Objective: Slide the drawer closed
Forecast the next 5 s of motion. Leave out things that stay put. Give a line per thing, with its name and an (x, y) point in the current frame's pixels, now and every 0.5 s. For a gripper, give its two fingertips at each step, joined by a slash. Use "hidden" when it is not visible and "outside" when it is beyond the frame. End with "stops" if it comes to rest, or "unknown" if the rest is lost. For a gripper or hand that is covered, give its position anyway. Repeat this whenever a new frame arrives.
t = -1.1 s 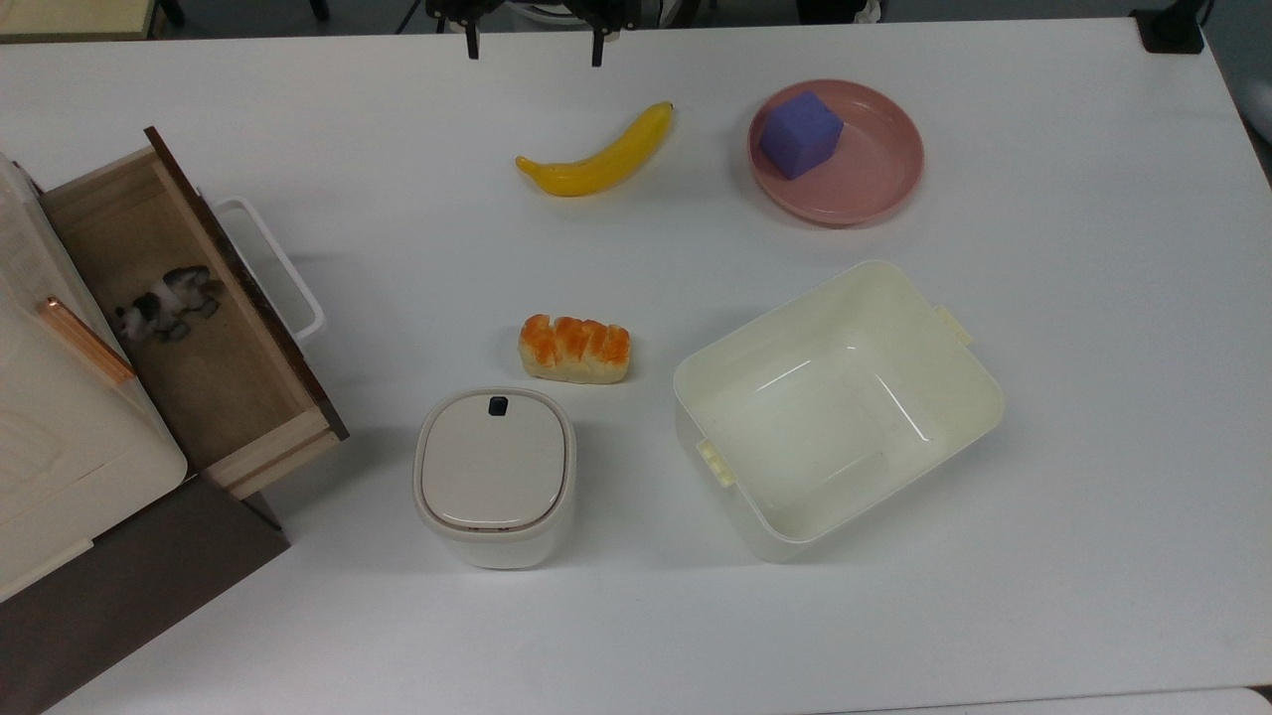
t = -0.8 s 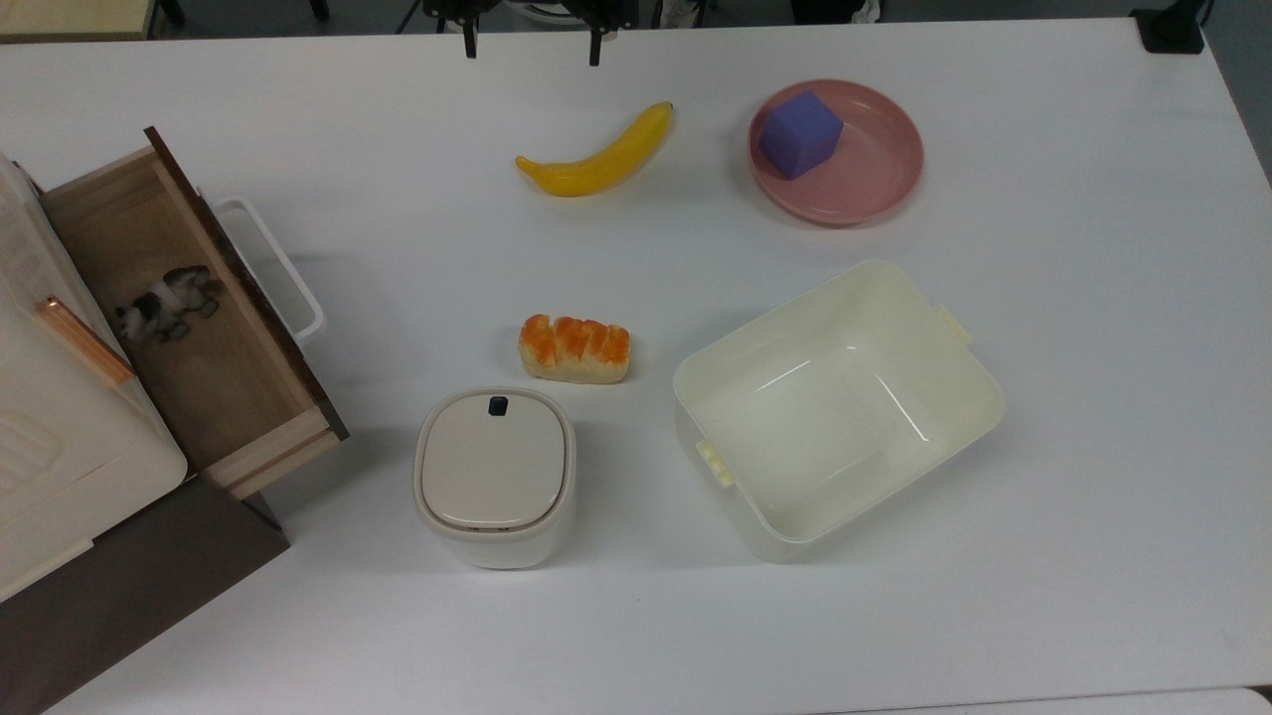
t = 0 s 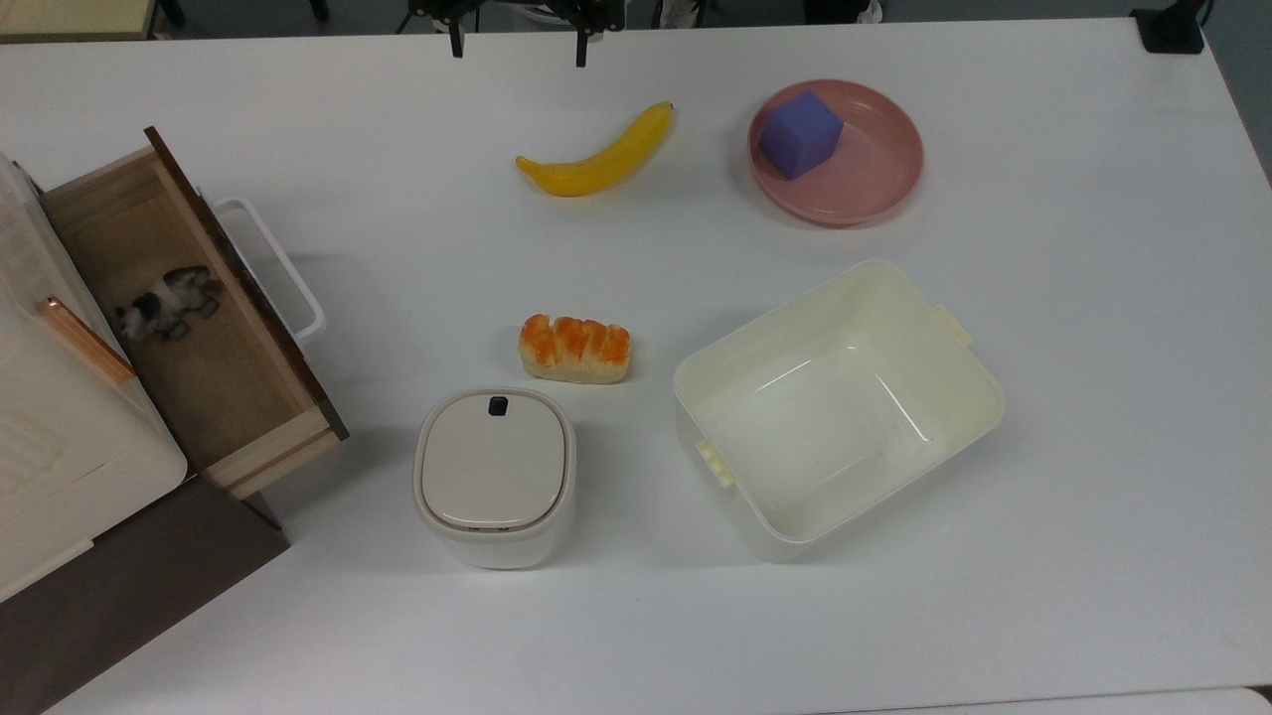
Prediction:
wooden drawer with white handle: (175, 322) (175, 322) (175, 322) (175, 322) (175, 322) (163, 327) (97, 360) (66, 377) stops
gripper: (465, 47)/(575, 54) (498, 60)/(566, 57) (529, 62)/(530, 62) (468, 94)/(469, 94) (393, 198)/(394, 198) (316, 266)/(316, 266) (203, 283)/(203, 283) (160, 293)/(160, 293) (234, 307)/(235, 307) (470, 220)/(473, 220) (493, 110)/(537, 113)

